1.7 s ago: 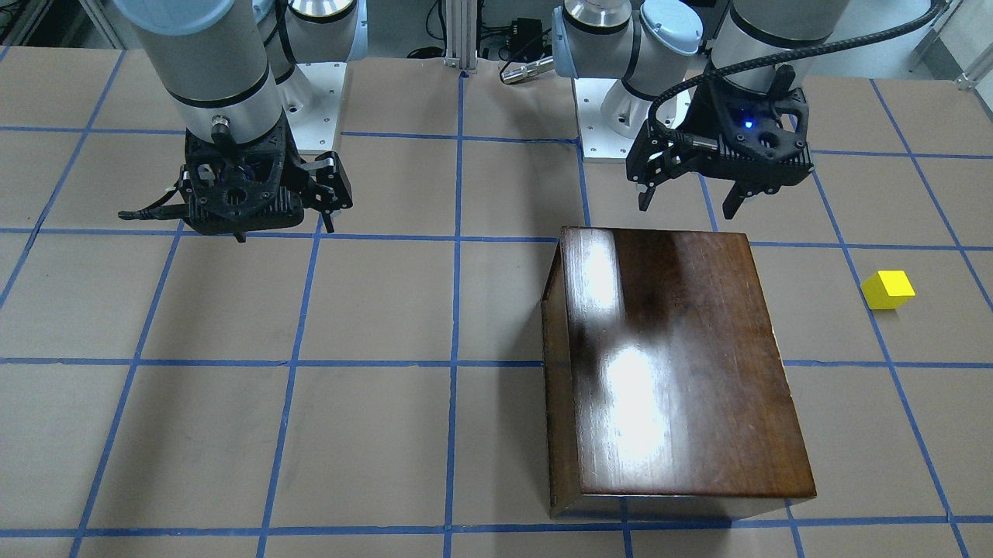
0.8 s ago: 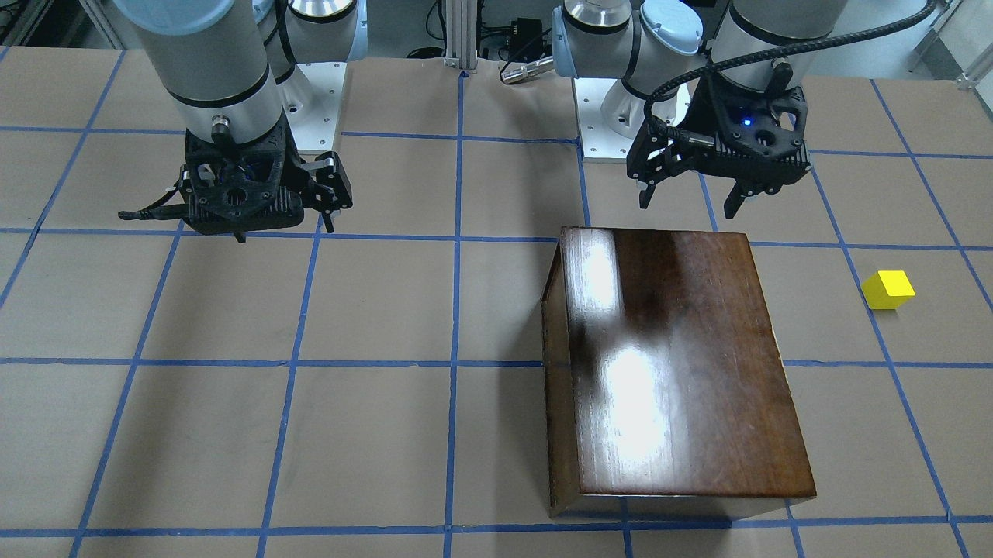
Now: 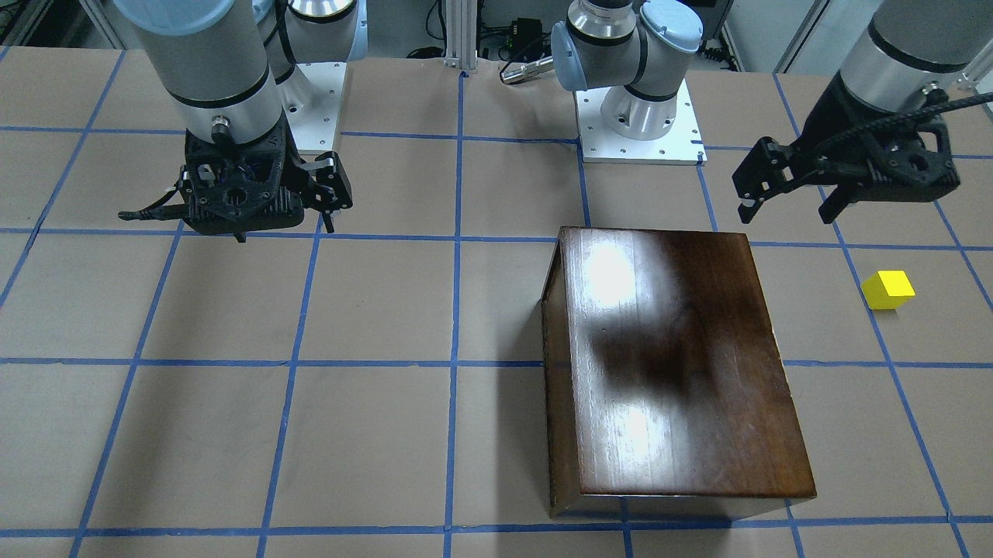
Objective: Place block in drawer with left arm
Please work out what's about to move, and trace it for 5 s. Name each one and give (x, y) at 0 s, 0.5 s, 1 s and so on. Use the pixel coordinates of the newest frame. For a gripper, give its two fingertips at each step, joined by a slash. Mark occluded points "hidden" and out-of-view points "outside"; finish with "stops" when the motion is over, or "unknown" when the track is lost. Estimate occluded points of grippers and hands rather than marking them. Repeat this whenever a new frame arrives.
robot's left gripper: (815, 219)/(741, 218) (896, 217)/(823, 214) (972, 230)/(902, 225) (983, 287)/(918, 281) (946, 346)/(891, 339) (890, 371)/(845, 360) (847, 380)/(805, 366) (824, 382)/(783, 367) (805, 381)/(765, 366) (798, 383)/(759, 369) (795, 384)/(756, 371)

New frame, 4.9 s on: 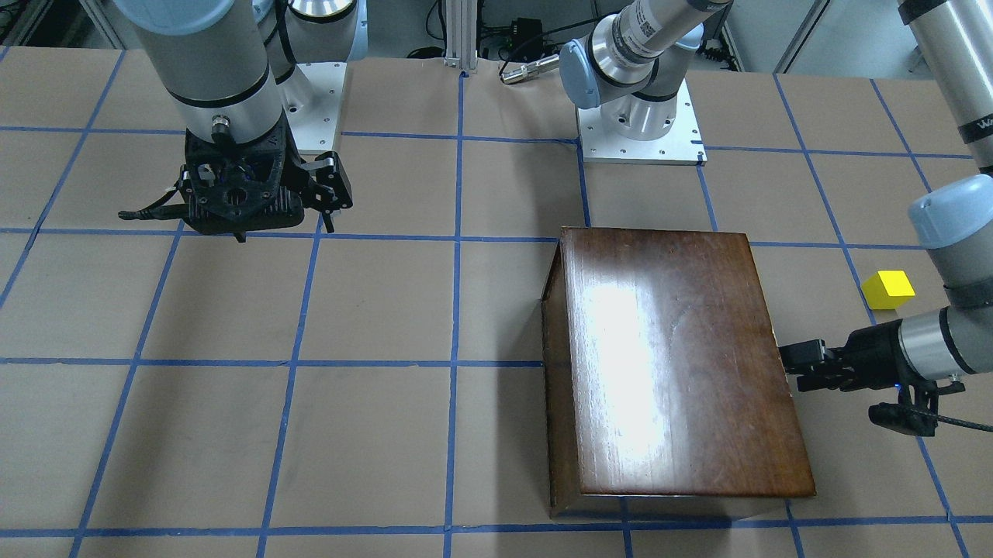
light wooden drawer with dark front: hidden hidden hidden (742, 372) (760, 372) (776, 372) stops
robot's left gripper: (794, 384)/(756, 371) (804, 384)/(766, 372) (834, 378)/(798, 368) (862, 369)/(828, 363) (884, 359)/(851, 355) (901, 354)/(868, 351) (937, 344)/(901, 340) (966, 281)/(925, 274) (959, 206)/(911, 196) (914, 207)/(852, 202) (823, 244)/(748, 241)

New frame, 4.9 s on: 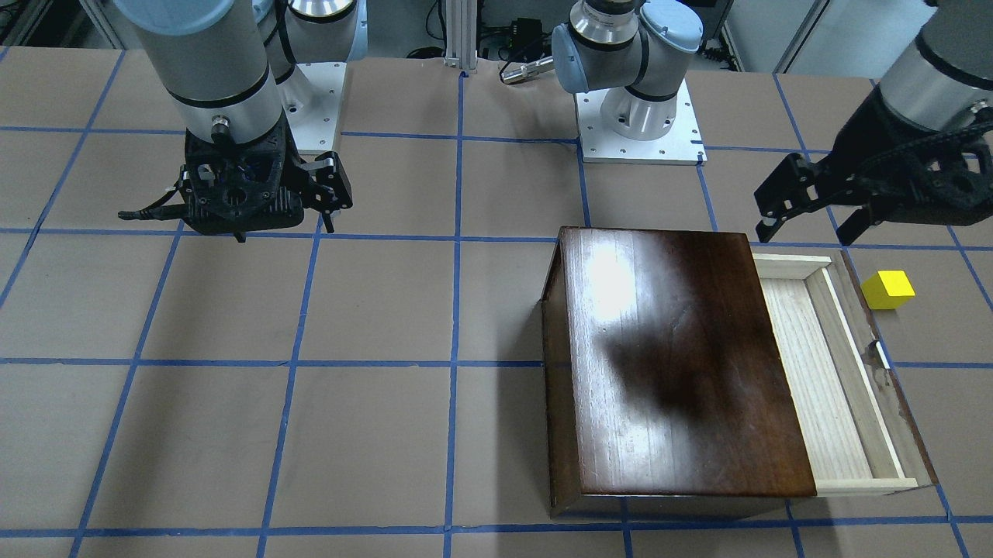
robot's left gripper: (840, 239)/(765, 235) (759, 252)/(683, 247) (745, 250)/(668, 244) (749, 248)/(671, 242) (806, 250)/(727, 242) (913, 240)/(835, 223) (987, 234)/(916, 203) (989, 256)/(934, 211) (962, 294)/(934, 244) (929, 311)/(915, 264) (910, 305)/(897, 260)

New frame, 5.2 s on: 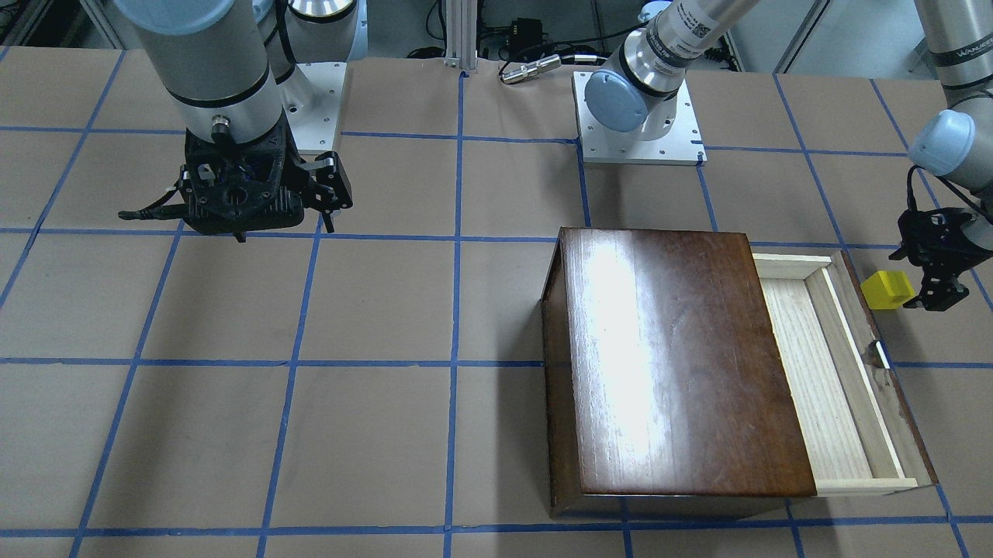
yellow block: (888, 290) (887, 290) (886, 290) (885, 291) (886, 291) (889, 290) (910, 290) (962, 291) (960, 305) (887, 337) (859, 354)
robot's left gripper: (906, 305)/(893, 261) (897, 312)/(883, 268) (891, 317)/(876, 274) (887, 316)/(874, 277) (882, 311)/(874, 286) (882, 311)/(874, 286) (910, 308)/(899, 283) outside/(990, 279) (984, 338)/(962, 300) (866, 375)/(851, 337) (816, 395)/(805, 360)

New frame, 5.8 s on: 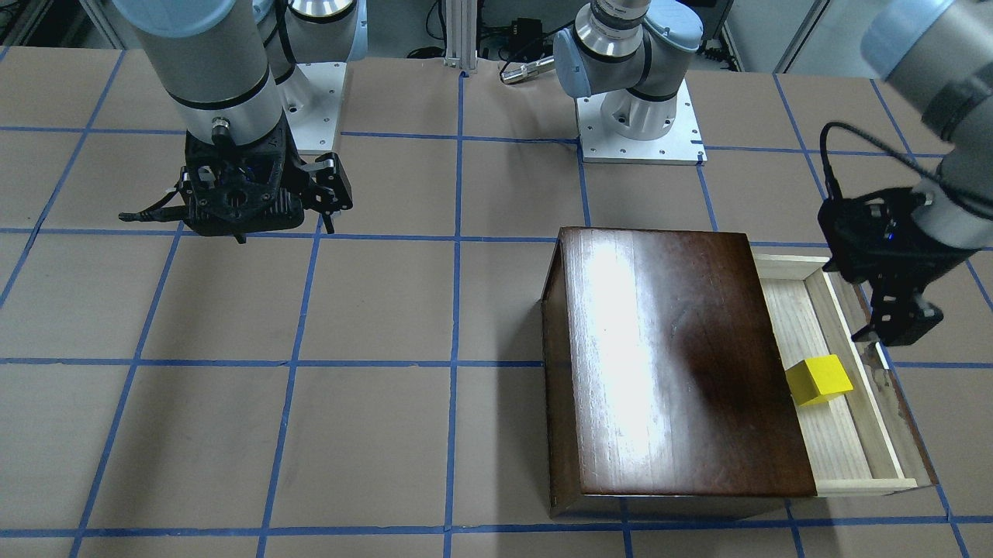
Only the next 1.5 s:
robot's left gripper: (855, 340)/(828, 276) (874, 262)/(822, 204) (832, 259)/(752, 230) (733, 244)/(655, 238)

